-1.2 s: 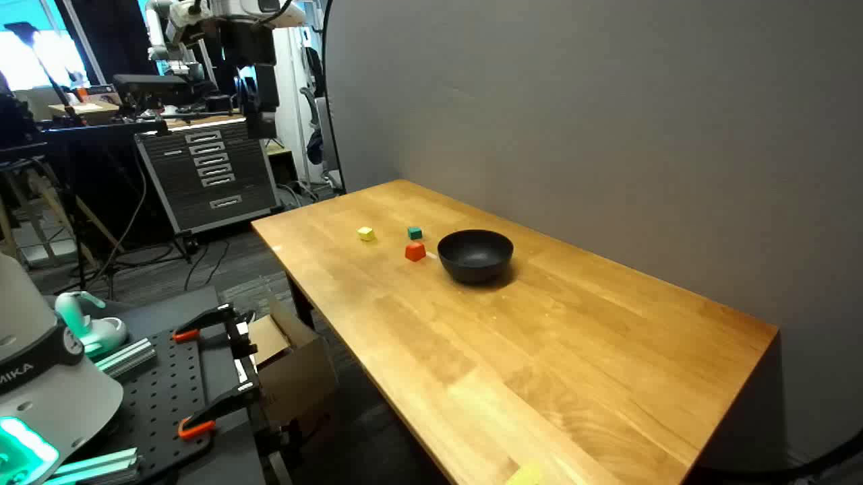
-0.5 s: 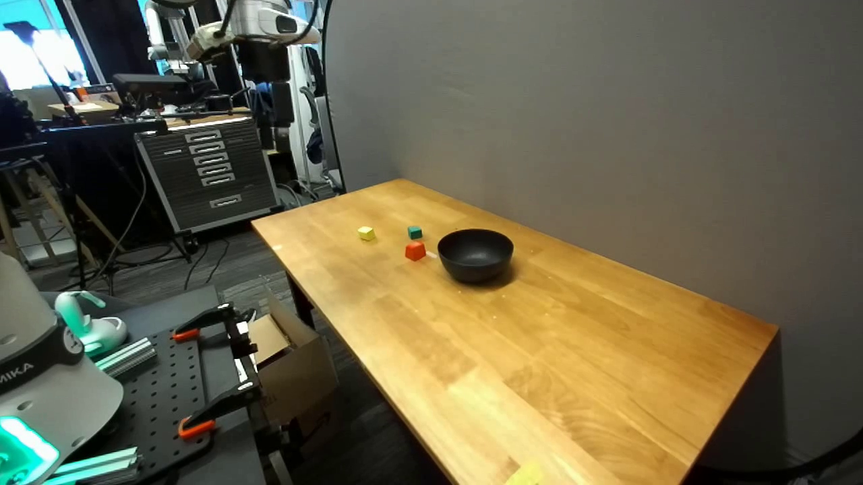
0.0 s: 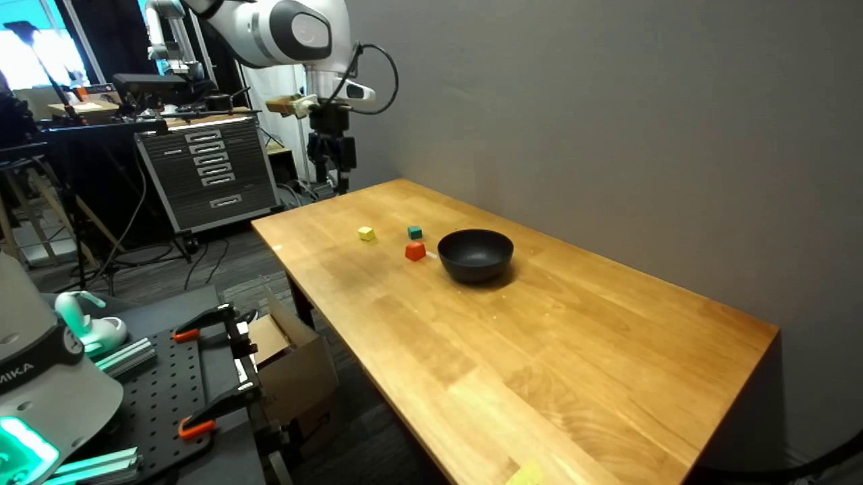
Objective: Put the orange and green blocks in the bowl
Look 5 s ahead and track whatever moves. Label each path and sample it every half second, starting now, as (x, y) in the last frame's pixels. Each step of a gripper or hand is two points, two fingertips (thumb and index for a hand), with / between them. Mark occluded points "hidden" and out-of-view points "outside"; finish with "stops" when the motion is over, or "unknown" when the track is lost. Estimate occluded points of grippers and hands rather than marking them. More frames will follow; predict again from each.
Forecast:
orange block: (415, 252) (415, 252) (415, 252) (415, 252) (415, 252) (424, 253) (444, 257) (463, 260) (489, 257) stops
human hand: outside outside (4, 241)/(15, 251) outside outside outside outside (4, 240)/(16, 234) (3, 207)/(14, 205) (4, 197)/(19, 197) (4, 206)/(26, 206)
gripper: (344, 189)/(323, 183) (394, 211)/(372, 203) (414, 232)/(391, 222) (423, 251)/(401, 238) (426, 255)/(411, 246) (425, 254)/(416, 248) (434, 220)/(425, 217) (466, 215)/(458, 216) (467, 224)/(450, 220) (431, 208)/(412, 197) (418, 225)/(399, 213)

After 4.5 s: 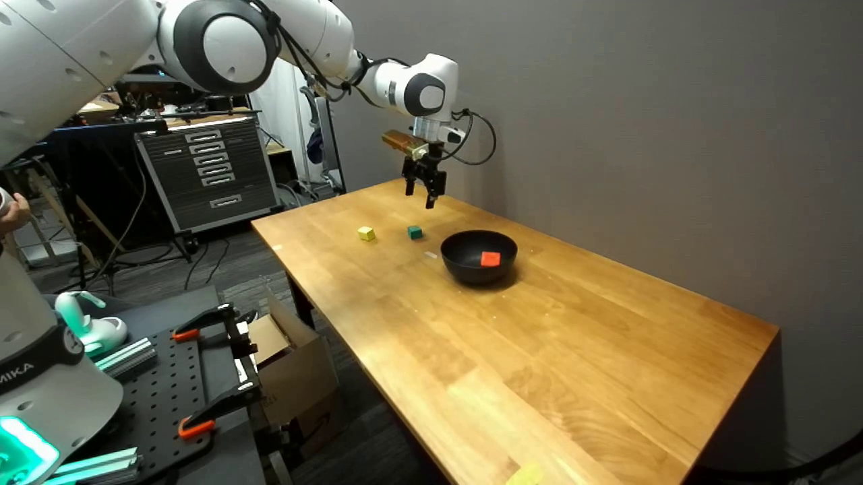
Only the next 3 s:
green block: (414, 233) (414, 233) (425, 225) (436, 215) (448, 207) (463, 208) (465, 263)
gripper: (430, 208)/(410, 197) (417, 227)/(398, 214) (415, 236)/(402, 227) (426, 234)/(417, 231) (452, 205)/(443, 205) (465, 208)/(457, 209) (467, 217)/(449, 217)

